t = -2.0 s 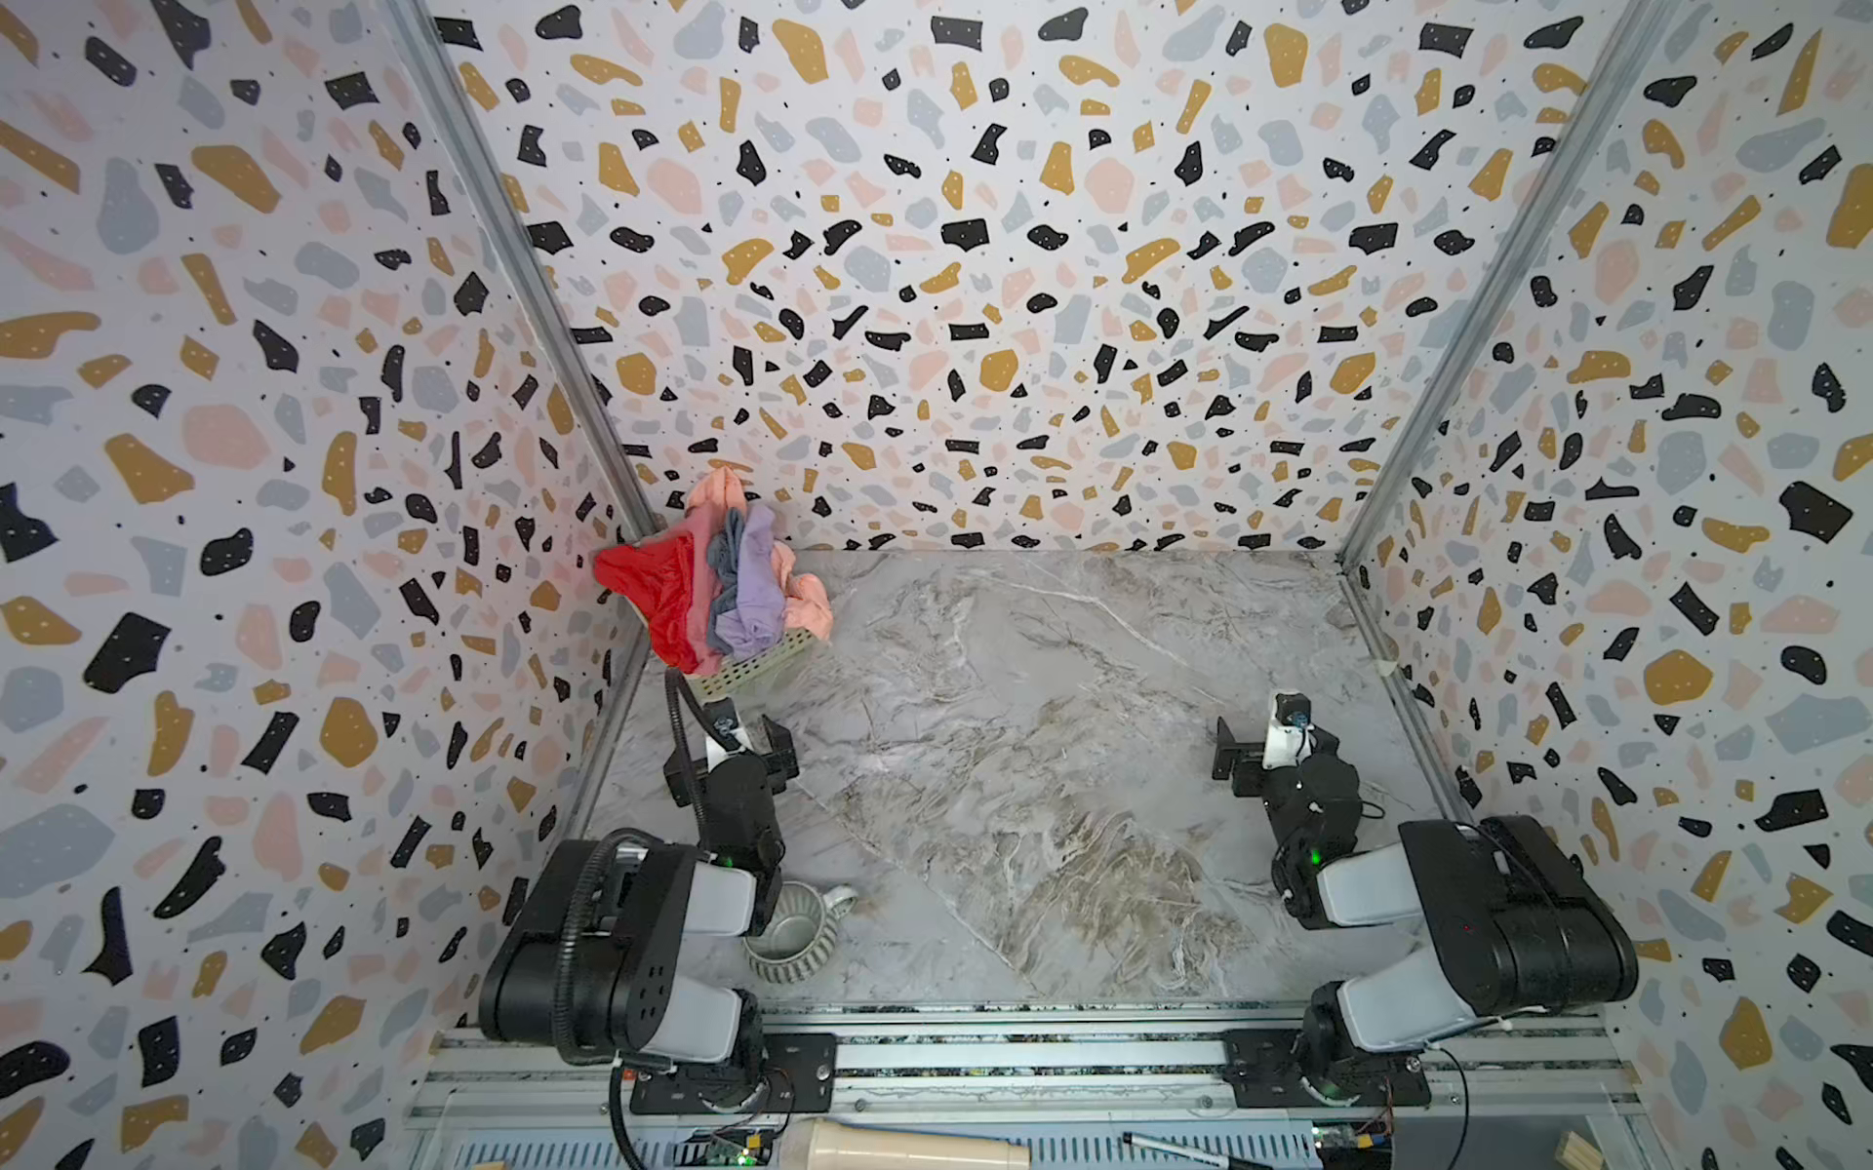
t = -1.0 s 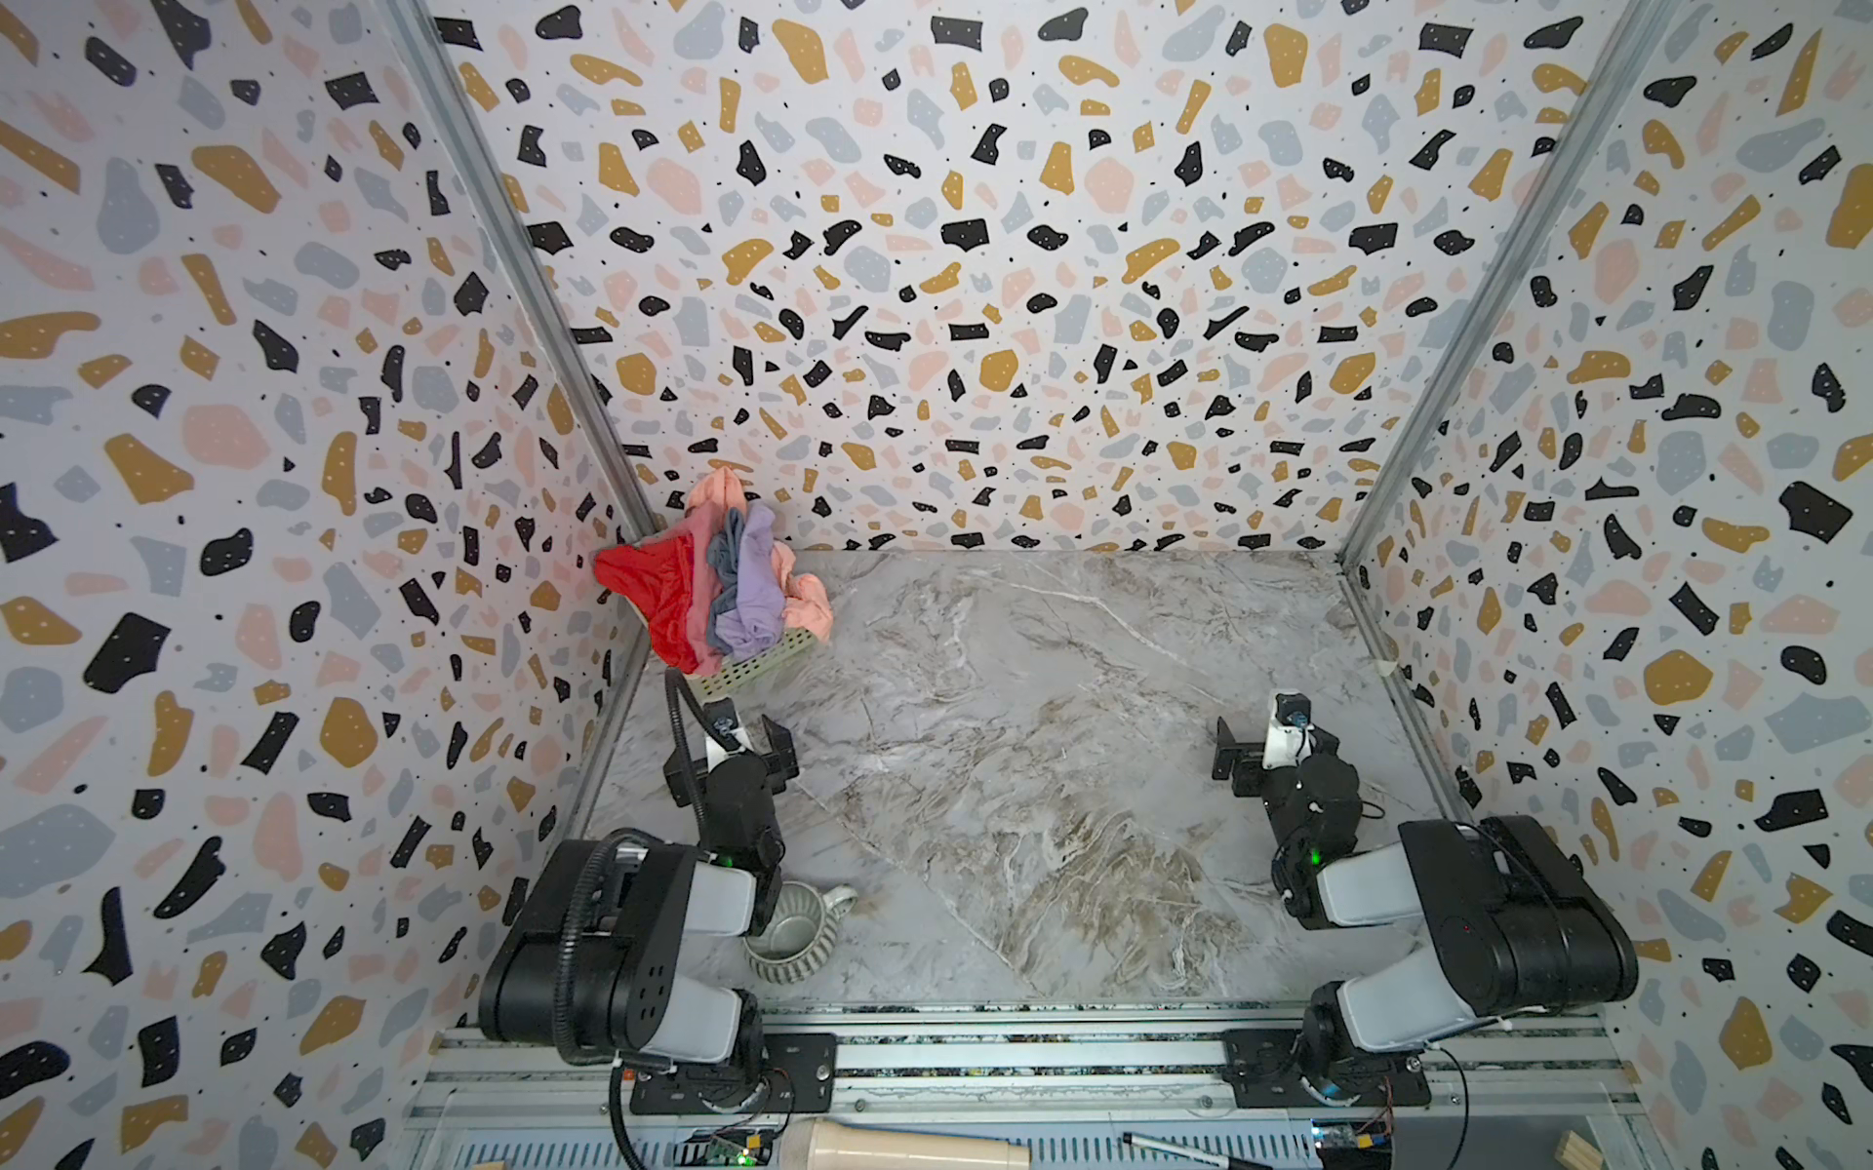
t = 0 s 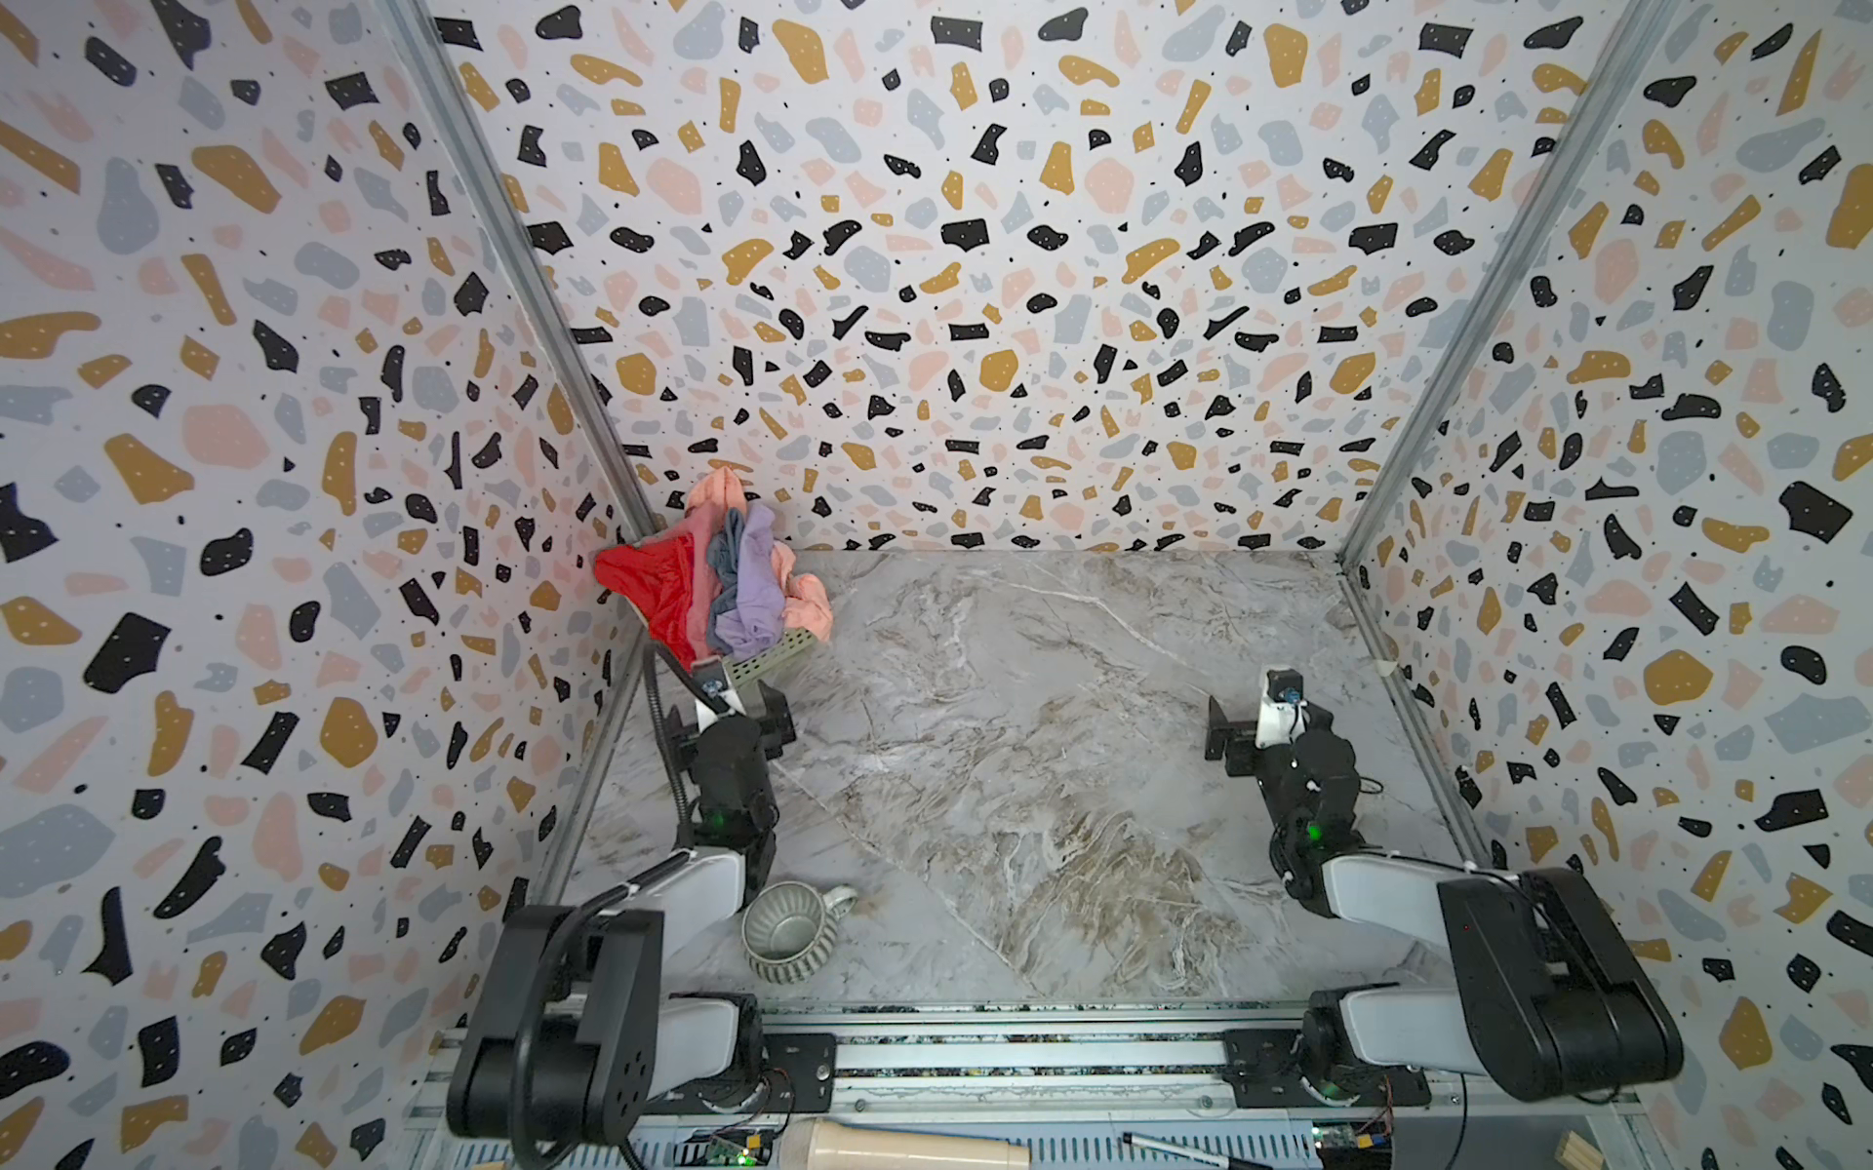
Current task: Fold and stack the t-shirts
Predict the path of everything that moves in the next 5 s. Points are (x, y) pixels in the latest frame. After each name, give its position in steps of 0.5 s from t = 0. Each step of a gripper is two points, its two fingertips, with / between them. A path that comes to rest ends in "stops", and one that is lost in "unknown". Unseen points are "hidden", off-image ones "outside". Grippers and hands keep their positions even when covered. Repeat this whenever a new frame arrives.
lavender t-shirt: (755, 588) (755, 588) (755, 588) (755, 588) (754, 593) (779, 566) (895, 398) (939, 475) (983, 551) (1024, 610) (1060, 643)
red t-shirt: (659, 588) (659, 588) (659, 588) (659, 588) (659, 589) (659, 594) hidden hidden hidden (676, 623) (676, 623)
peach t-shirt: (761, 567) (761, 567) (761, 567) (761, 567) (764, 572) (775, 598) (773, 626) stops
blue-grey t-shirt: (723, 570) (723, 570) (723, 570) hidden hidden hidden (758, 632) hidden hidden hidden hidden
robot's left gripper: (685, 701)/(762, 679) (839, 665)/(901, 647) (846, 669)/(905, 646) (718, 607)/(778, 591) (758, 609)/(761, 608) (767, 492)/(768, 492) (936, 360)/(937, 360) (1008, 496)/(1009, 496) (1014, 517)/(1016, 517) (1024, 524)/(1025, 524) (946, 521)/(1004, 528)
robot's right gripper: (1212, 697)/(1284, 693) (1098, 710)/(1144, 706) (1104, 723)/(1138, 735) (1139, 686)/(1192, 693) (1155, 694)/(1212, 705) (1151, 697)/(1208, 706) (1150, 700)/(1208, 704) (1166, 692)/(1227, 690) (1062, 581)/(1111, 544) (1020, 574)/(1043, 555) (1034, 537)/(1036, 536)

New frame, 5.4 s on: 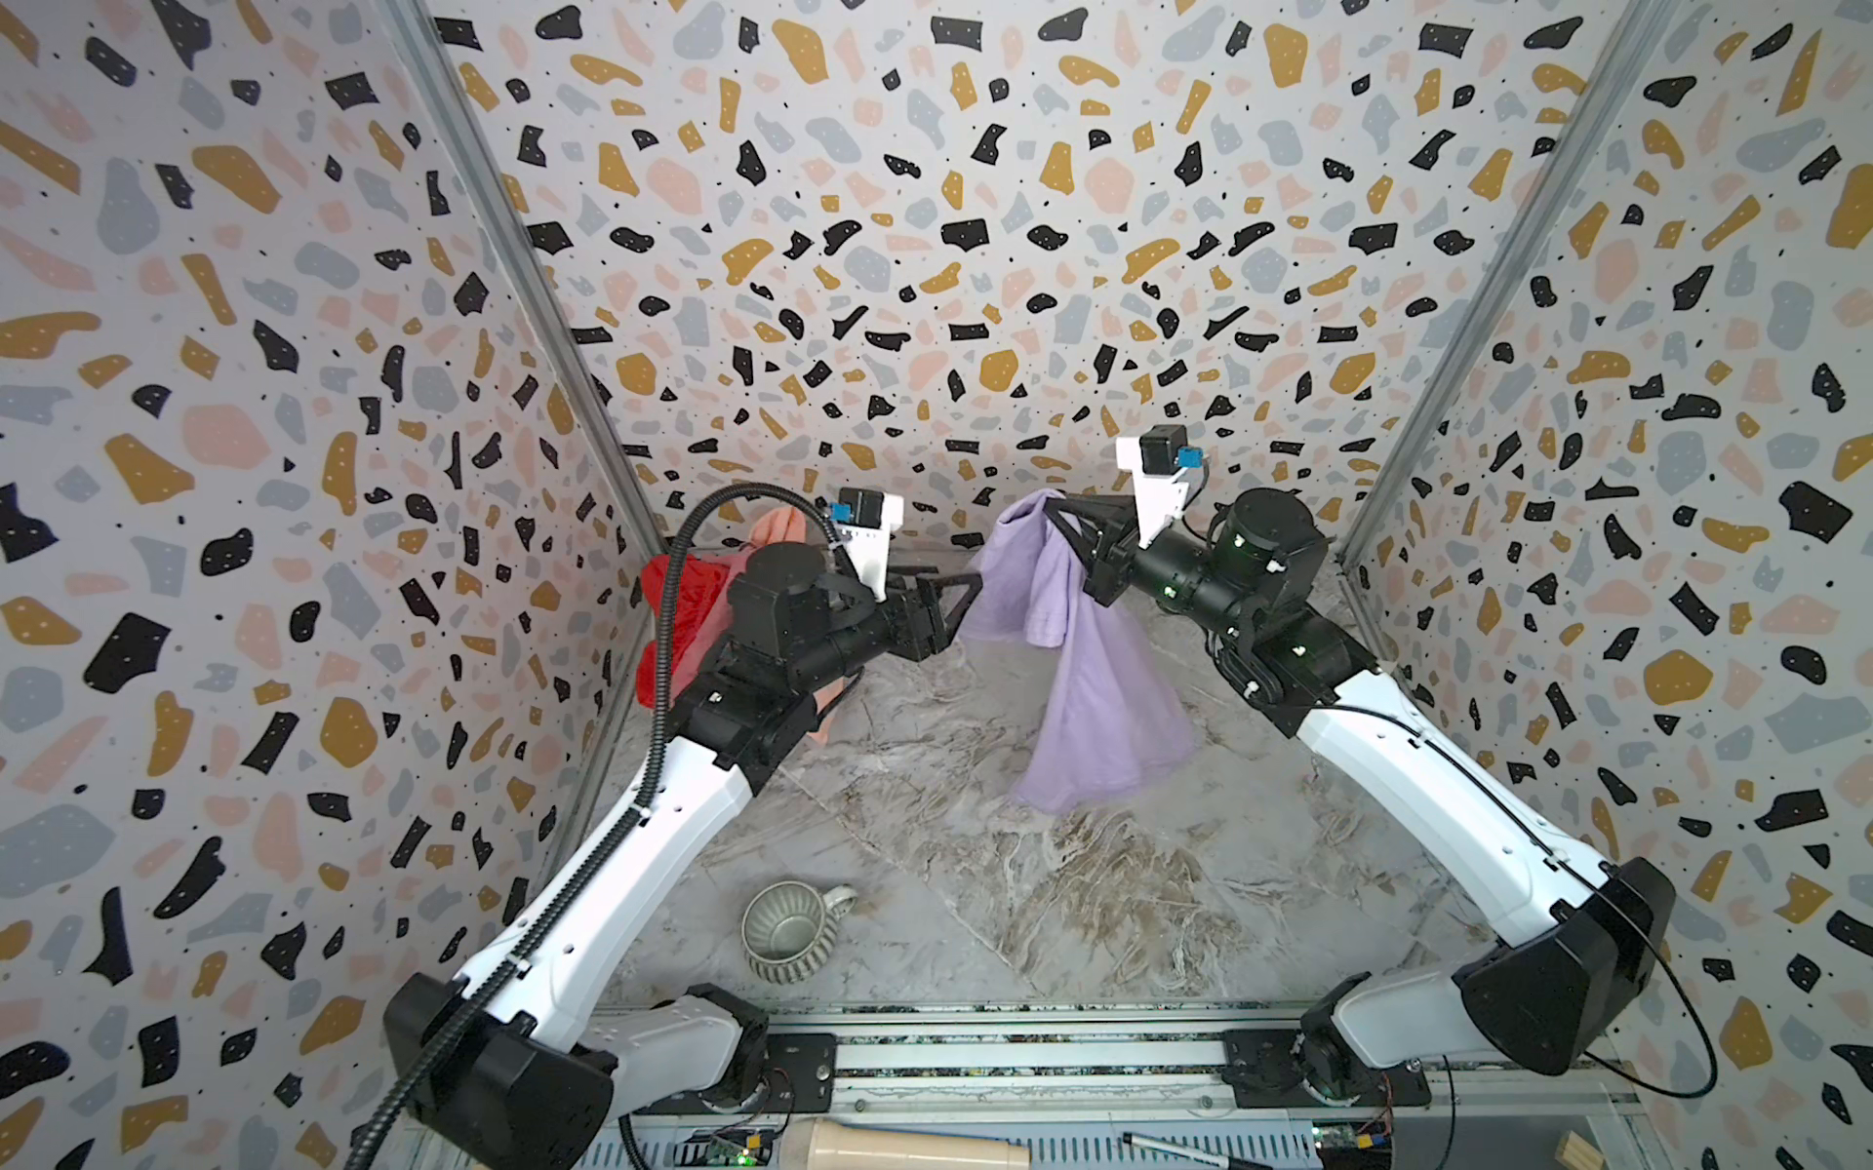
lavender t-shirt: (1089, 670) (1075, 654) (1062, 638) (1040, 633) (1016, 630) (1010, 629) (1010, 640) (998, 634) (997, 632) (986, 645) (1038, 648)
robot's left gripper: (950, 574)/(988, 583) (1020, 629)/(1043, 643) (1043, 618)/(1053, 622) (1053, 585)/(1053, 585) (1025, 418)/(1025, 418) (1051, 377)/(1051, 377) (1042, 435)/(1042, 435) (1002, 455)/(1002, 455) (976, 446)/(976, 446) (951, 441)/(951, 441) (915, 421)/(915, 421)
robot's right gripper: (1052, 500)/(1053, 500) (1051, 490)/(1052, 490) (1048, 492)/(1049, 491) (1061, 489)/(1069, 485) (1211, 511)/(1255, 514) (1062, 739)/(1100, 718) (995, 832)/(1034, 799) (934, 790)/(973, 756) (945, 797)/(978, 769) (997, 769)/(998, 769) (1199, 538)/(1200, 538)

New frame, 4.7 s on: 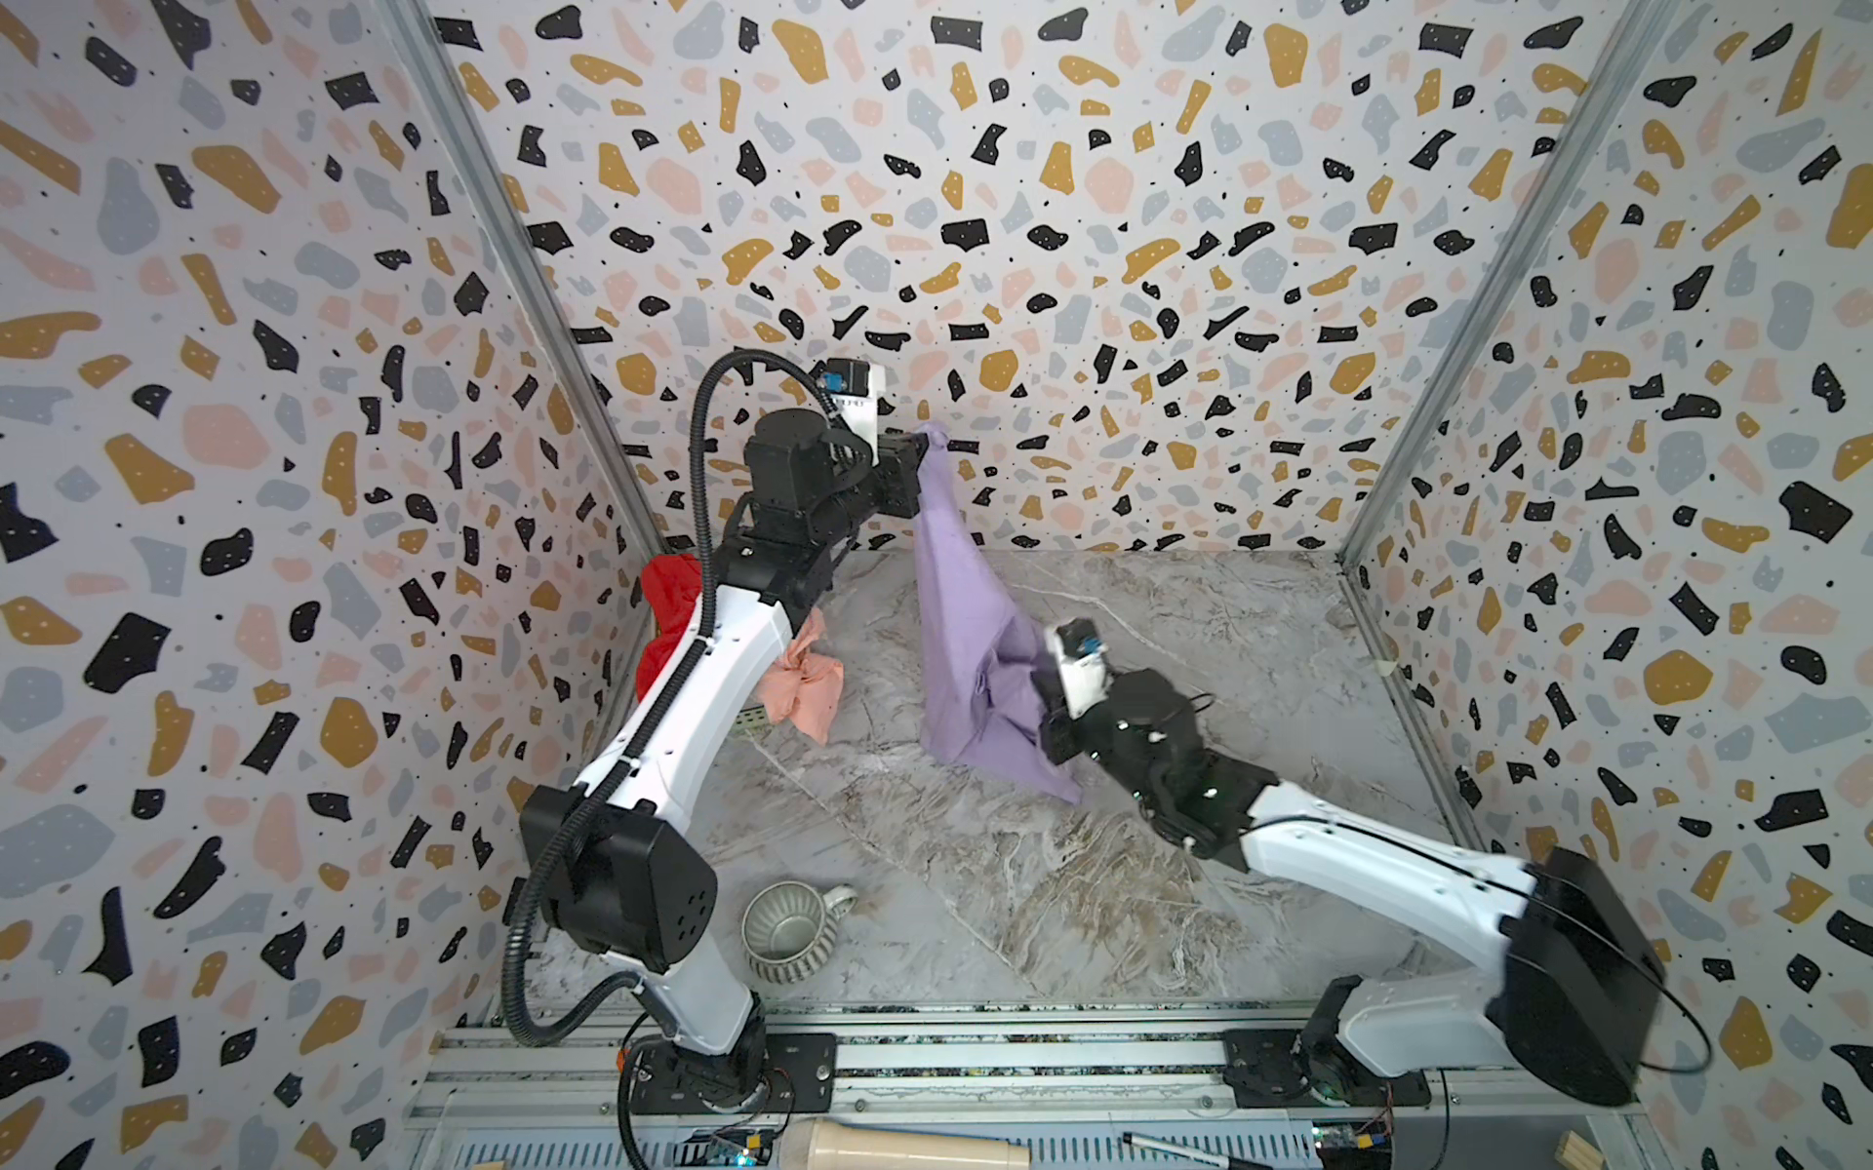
lavender t-shirt: (980, 652) (1076, 646) (1172, 639) (1184, 591) (1154, 605) (1100, 591) (1088, 614) (1101, 685) (1112, 743) stops
robot's left gripper: (937, 441)/(937, 441) (907, 411)/(907, 411) (907, 527)/(907, 527) (887, 512)/(887, 512) (890, 546)/(890, 546) (861, 566)/(861, 566) (818, 504)/(818, 504) (892, 577)/(911, 574) (903, 586)/(941, 585) (998, 722)/(1030, 734) (1008, 745)/(1035, 756)
robot's right gripper: (1038, 671)/(1039, 670) (1313, 467)/(1314, 467) (1410, 370)/(1411, 370) (1448, 334)/(1450, 334) (1348, 354)/(1350, 354) (1185, 394)/(1186, 394) (1381, 313)/(1383, 313) (1264, 475)/(1274, 475) (1224, 525)/(1268, 529) (1226, 696)/(1268, 710) (1218, 754)/(1258, 773)

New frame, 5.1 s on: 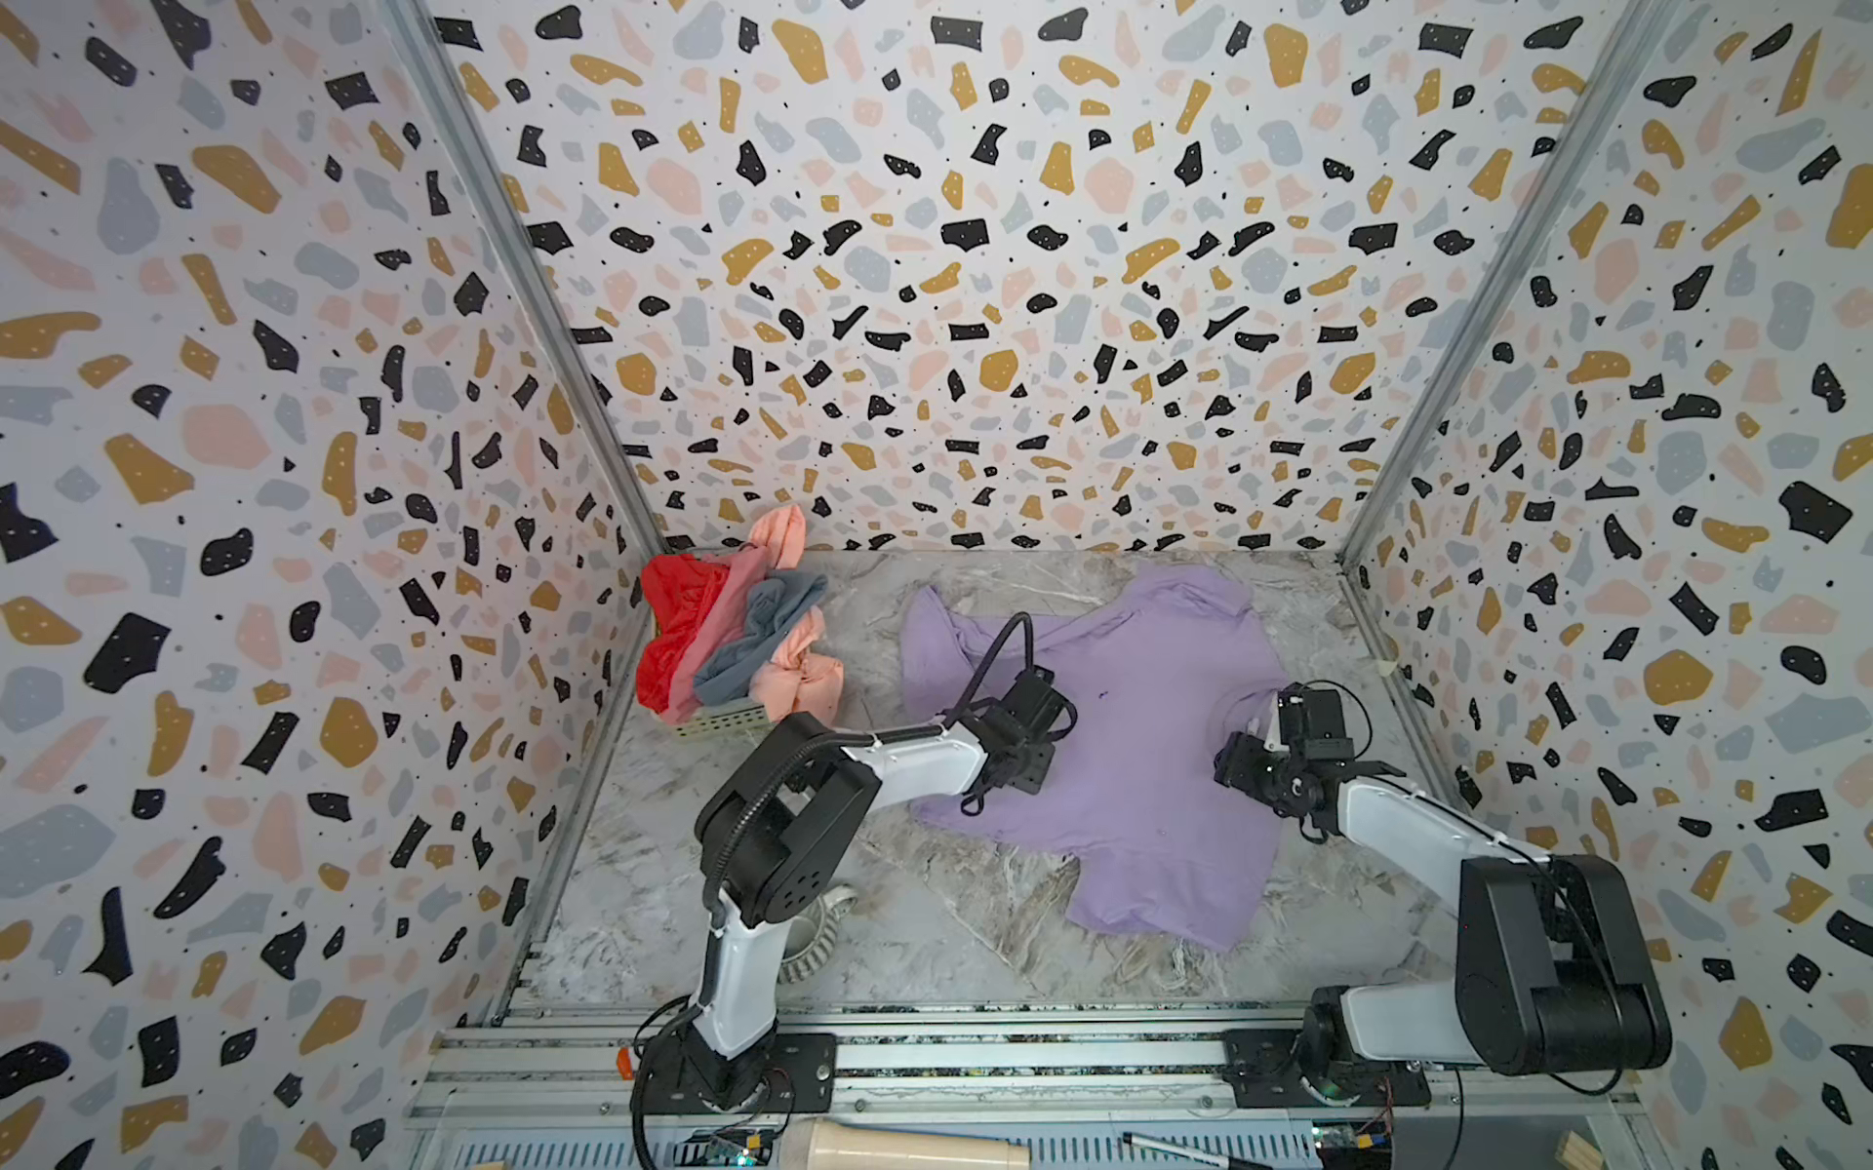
lavender t-shirt: (1112, 743) (1112, 743) (1115, 727) (1118, 708) (1115, 708) (1109, 708) (1102, 701) (1093, 685) stops
robot's left gripper: (1009, 746)/(1036, 758) (1026, 752)/(1026, 752) (983, 718)/(983, 718) (865, 703)/(866, 703) (877, 706)/(877, 706) (880, 712)/(880, 712) (889, 707)/(890, 707) stops
robot's right gripper: (1219, 758)/(1259, 778) (1219, 769)/(1258, 789) (1215, 748)/(1248, 767) (1208, 680)/(1236, 697) (1271, 698)/(1319, 729) (1263, 813)/(1303, 845) (1237, 673)/(1252, 683) (1228, 623)/(1254, 638) (1195, 665)/(1213, 675) (1199, 685)/(1223, 699) (1195, 696)/(1218, 710)

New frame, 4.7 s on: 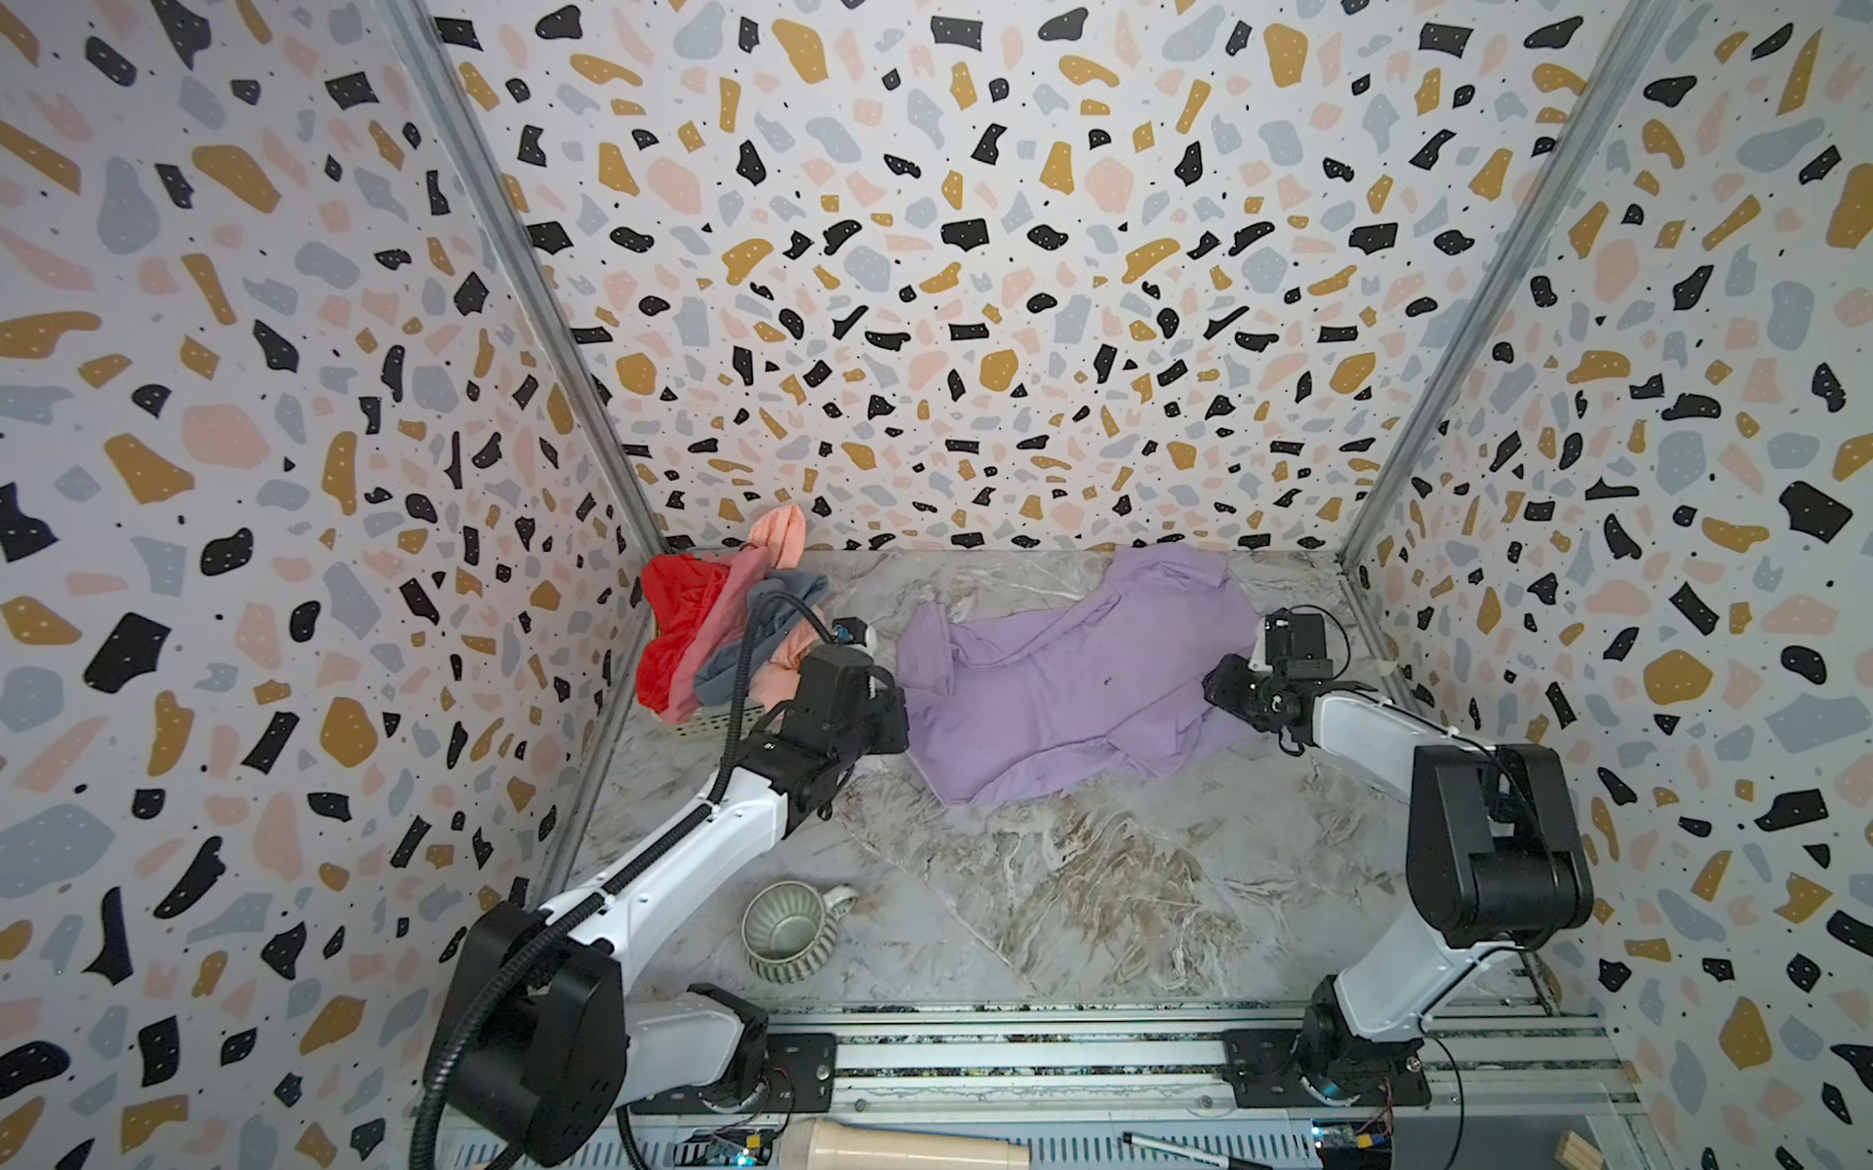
robot's right gripper: (1205, 680)/(1229, 694) (1192, 684)/(1213, 697) (1120, 624)/(1137, 631) (1184, 657)/(1214, 672) (1168, 680)/(1172, 682) (1104, 649)/(1134, 659) (1178, 658)/(1202, 668) (1163, 682)/(1177, 686) (1158, 679)/(1170, 681) (1167, 676)/(1167, 676) (1219, 638)/(1219, 638)

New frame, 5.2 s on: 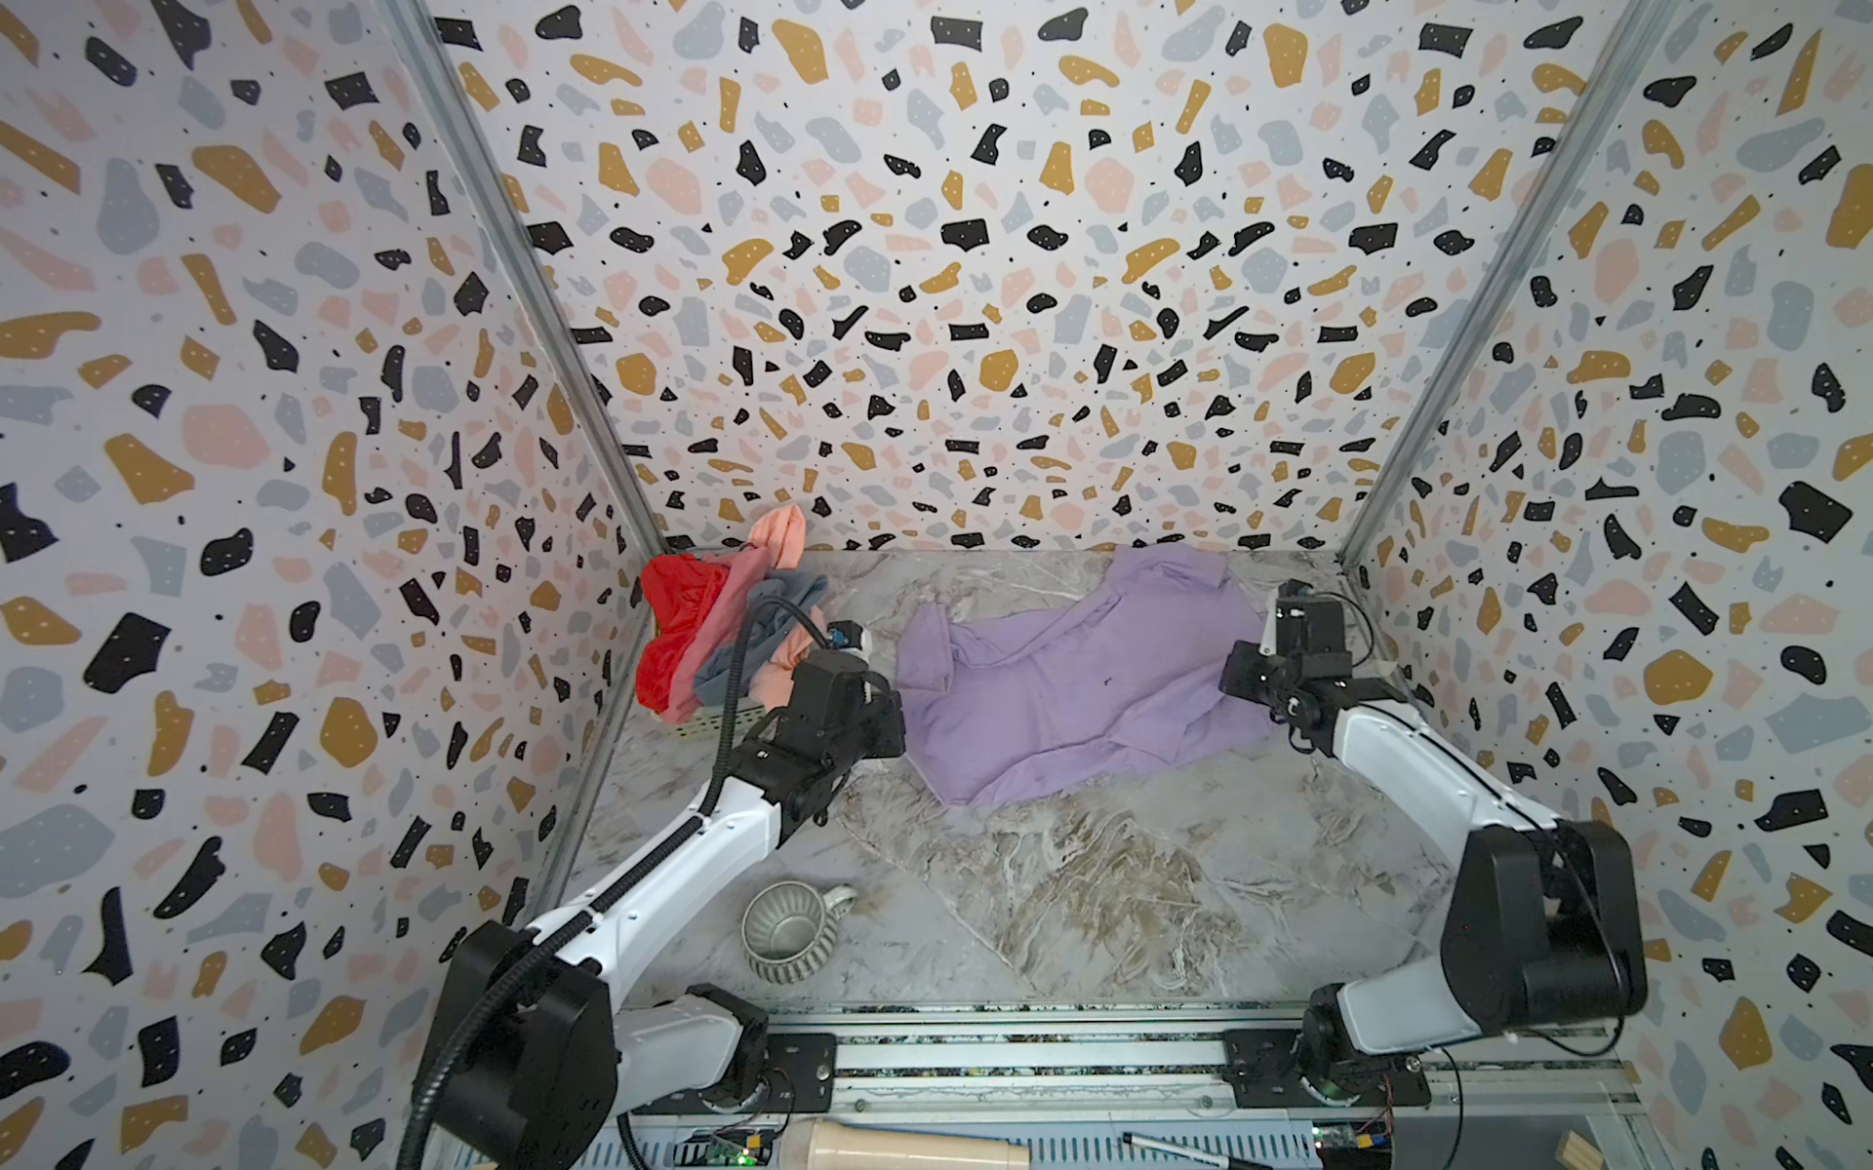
lavender t-shirt: (1086, 679) (1106, 687) (1127, 696) (1138, 576) (1137, 512) (1086, 673) (1074, 693) stops
robot's left gripper: (893, 702)/(893, 702) (885, 648)/(885, 648) (850, 564)/(850, 564) (914, 486)/(914, 486) (850, 444)/(850, 444) (883, 773)/(883, 773) (871, 801)/(871, 801) (866, 759)/(866, 759) (874, 753)/(875, 753) stops
robot's right gripper: (1243, 664)/(1243, 664) (1386, 559)/(1386, 559) (1680, 393)/(1680, 393) (1401, 337)/(1401, 337) (1603, 380)/(1603, 380) (1338, 781)/(1338, 781) (1330, 807)/(1330, 807) (1362, 738)/(1403, 768) (1310, 751)/(1340, 775) (1185, 834)/(1228, 853) (1170, 828)/(1216, 843)

